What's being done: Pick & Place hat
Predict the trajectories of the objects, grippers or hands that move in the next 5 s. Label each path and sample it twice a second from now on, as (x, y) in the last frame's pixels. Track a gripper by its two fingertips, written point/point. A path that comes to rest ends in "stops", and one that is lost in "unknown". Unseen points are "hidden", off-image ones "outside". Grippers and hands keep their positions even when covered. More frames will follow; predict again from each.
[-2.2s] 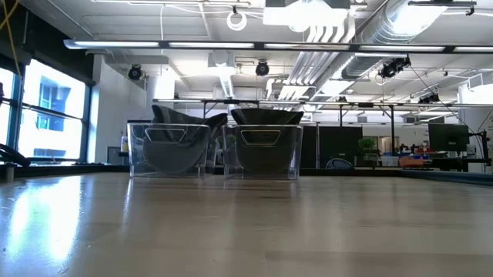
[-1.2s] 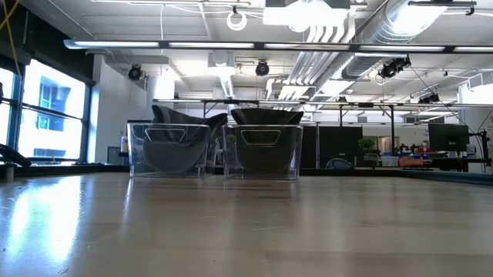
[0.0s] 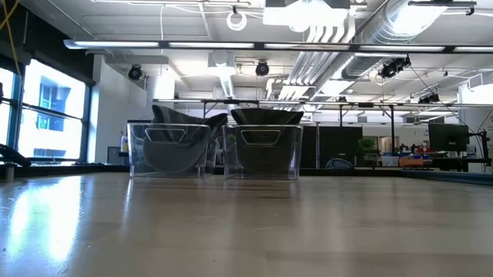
dark baseball cap: hidden hidden hidden (289, 4) (264, 2) hidden hidden hidden hidden hidden hidden
robot's left gripper: outside outside outside (231, 15)/outside (226, 11)/outside (250, 7)/(254, 9) outside outside outside outside outside

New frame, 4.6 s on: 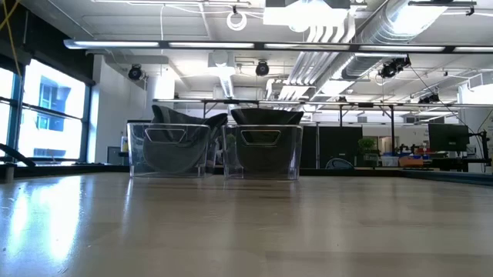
dark baseball cap: hidden hidden hidden hidden hidden hidden hidden hidden (327, 15) (312, 19) (300, 15)
robot's right gripper: outside outside outside outside outside outside outside outside outside outside/(384, 18) (355, 16)/(354, 47)

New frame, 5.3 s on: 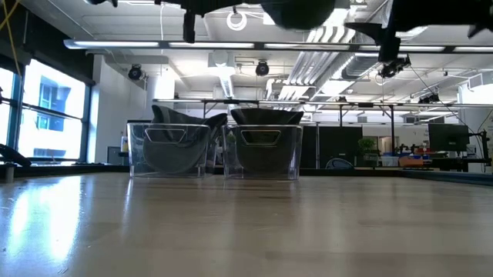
dark baseball cap: (297, 8) (297, 5) (297, 3) (293, 16) (284, 51) (274, 87) (266, 117) (265, 128) (266, 127) (267, 128) (264, 130)
robot's left gripper: outside outside outside (243, 5)/(244, 1) (221, 62)/(226, 50) (208, 34)/(212, 27) (214, 56)/(218, 50) (245, 86)/(250, 82) (243, 103)/(250, 101) (252, 101)/(258, 97) (250, 116)/(257, 113)
robot's right gripper: outside/(344, 24) outside/(323, 19) (299, 6)/(302, 21) (290, 14)/(290, 15) (273, 54)/(273, 54) (264, 66)/(264, 66) (266, 105)/(266, 105) (267, 109)/(272, 112) (273, 95)/(280, 101) (281, 106)/(282, 107) (285, 110)/(285, 110)

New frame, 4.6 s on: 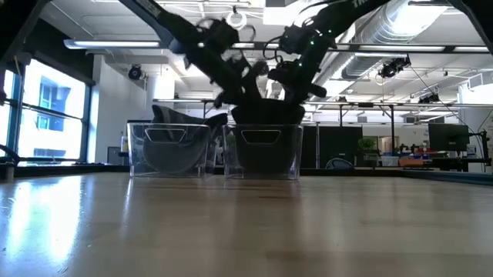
dark baseball cap: (267, 129) (263, 131) (258, 133) (256, 135) stops
robot's left gripper: (258, 106)/(264, 102) (247, 116)/(254, 113) (235, 122)/(242, 120) (243, 110)/(250, 108) (228, 121)/(235, 120) (236, 98)/(242, 96) (217, 84)/(218, 83) (195, 62)/(195, 62) (198, 18)/(198, 18) (195, 10)/(195, 10) (169, 15)/(169, 15)
robot's right gripper: (285, 112)/(285, 112) (284, 110)/(284, 110) (278, 90)/(279, 90) (279, 113)/(279, 113) (284, 107)/(285, 107) (284, 75)/(284, 75) (313, 54)/(313, 54) (365, 5)/(365, 5) outside (406, 53)/(406, 53) (398, 63)/(397, 64)

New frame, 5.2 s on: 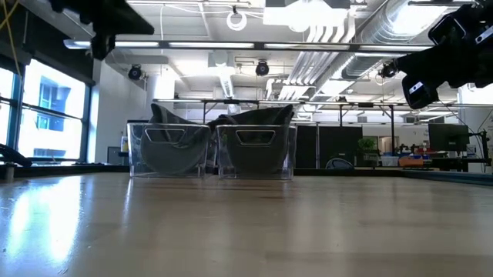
robot's left gripper: (157, 28)/(157, 28) (127, 42)/(127, 42) (111, 62)/(111, 62) (112, 77)/(112, 77) (112, 74)/(112, 74) (112, 68)/(112, 68) (123, 75)/(123, 75) stops
robot's right gripper: (397, 64)/(396, 65) (397, 63)/(396, 64) (397, 64)/(396, 65) (397, 64)/(396, 65) (397, 64)/(396, 65) (397, 64)/(396, 65) (397, 64)/(396, 65) (397, 64)/(396, 65) (408, 53)/(407, 54) (403, 59)/(401, 60) (403, 59)/(401, 59)

